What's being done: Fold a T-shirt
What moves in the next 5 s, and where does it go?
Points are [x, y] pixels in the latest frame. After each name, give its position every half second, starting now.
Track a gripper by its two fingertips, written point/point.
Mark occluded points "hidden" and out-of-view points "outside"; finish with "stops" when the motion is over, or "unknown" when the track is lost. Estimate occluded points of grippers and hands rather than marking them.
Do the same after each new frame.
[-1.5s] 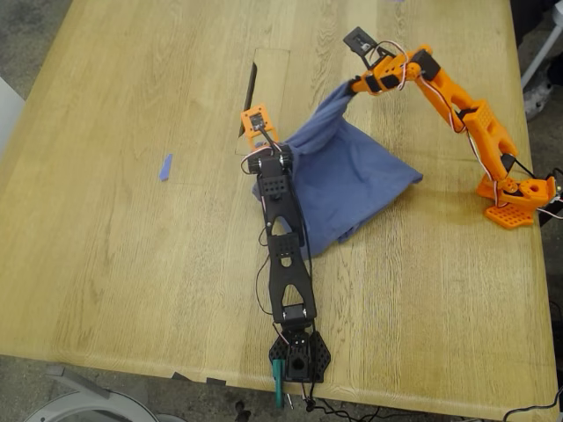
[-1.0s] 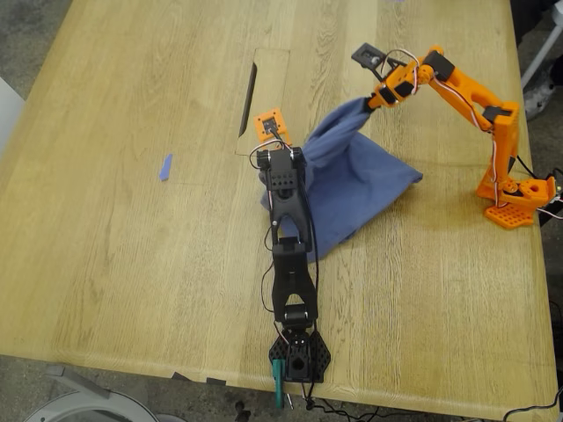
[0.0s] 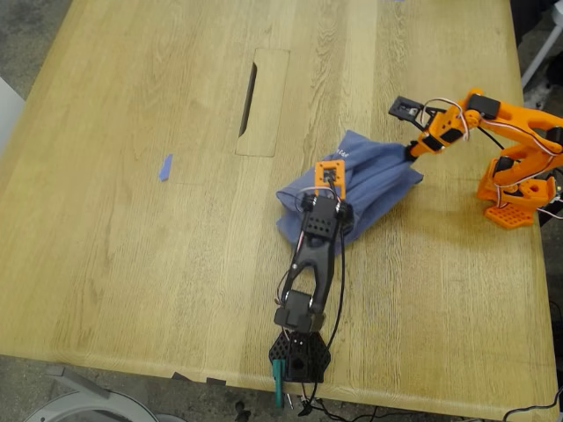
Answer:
blue T-shirt: [345, 193] [348, 202] [352, 210] [354, 217] [354, 220] stops
left gripper: [324, 209]/[330, 210] [335, 228]/[341, 230] [346, 246]/[351, 249] [345, 261]/[359, 266] [307, 259]/[359, 272] [318, 249]/[370, 265] [324, 238]/[373, 253] [330, 215]/[355, 227] [333, 225]/[340, 227] [310, 234]/[316, 235] [296, 237]/[303, 237]
right gripper: [406, 151]/[408, 157] [411, 164]/[414, 171] [417, 176]/[419, 184] [423, 188]/[425, 196] [429, 191]/[430, 202] [437, 175]/[433, 198] [424, 169]/[420, 197] [384, 174]/[385, 183] [364, 194]/[367, 202] [377, 204]/[380, 211] [402, 201]/[406, 208]

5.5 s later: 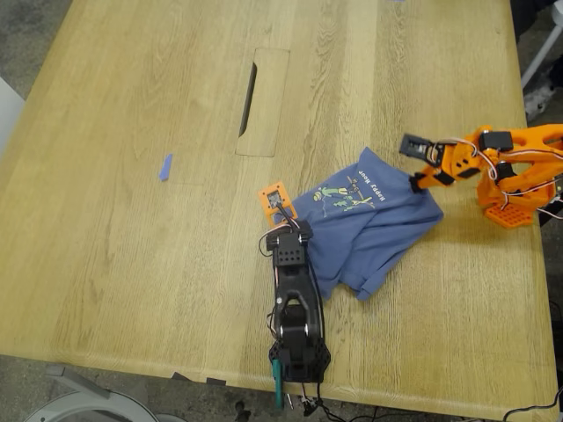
left gripper: [288, 236]/[294, 236] [314, 229]/[320, 230] [316, 231]/[322, 232] [298, 233]/[304, 233] [275, 238]/[282, 236] [247, 252]/[252, 248] [213, 284]/[215, 278] [208, 306]/[210, 300] [204, 329]/[204, 322] [201, 341]/[200, 335] [200, 339]/[199, 333]
right gripper: [412, 181]/[414, 188] [367, 184]/[369, 191] [368, 201]/[371, 208] [390, 203]/[393, 211] [416, 198]/[419, 206] [441, 167]/[443, 174] [469, 127]/[469, 134] outside outside outside outside

